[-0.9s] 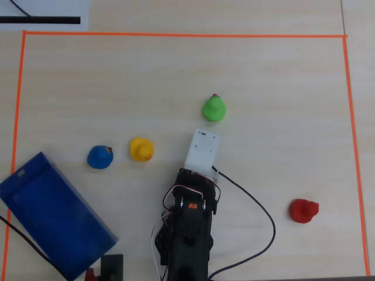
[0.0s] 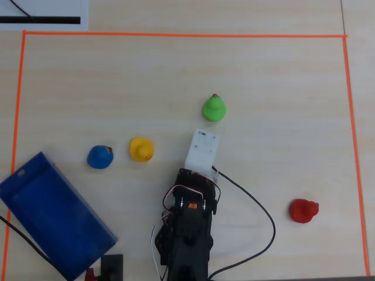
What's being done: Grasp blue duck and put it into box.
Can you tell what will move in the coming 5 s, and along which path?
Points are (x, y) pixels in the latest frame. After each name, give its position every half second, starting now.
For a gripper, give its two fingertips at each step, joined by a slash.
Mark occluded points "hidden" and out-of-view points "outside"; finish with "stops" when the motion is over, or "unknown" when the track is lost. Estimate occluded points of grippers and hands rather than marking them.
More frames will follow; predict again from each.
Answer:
gripper: (194, 175)/(193, 175) (194, 175)/(193, 175) (194, 175)/(193, 175) (194, 175)/(193, 175) (194, 175)/(193, 175) (194, 175)/(193, 175) (189, 174)/(187, 174) (188, 163)/(166, 161) (129, 141)/(100, 140) (113, 153)/(86, 154) (112, 154)/(86, 154)

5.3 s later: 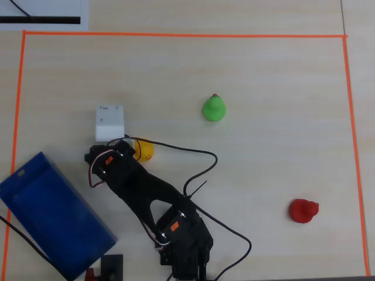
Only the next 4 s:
gripper: (113, 155)/(94, 155) (105, 149)/(100, 149) (80, 172)/(75, 172) (56, 210)/(51, 211) (66, 199)/(40, 207) (117, 127)/(117, 127) (176, 137)/(176, 137) (182, 162)/(182, 162) (183, 172)/(183, 172)

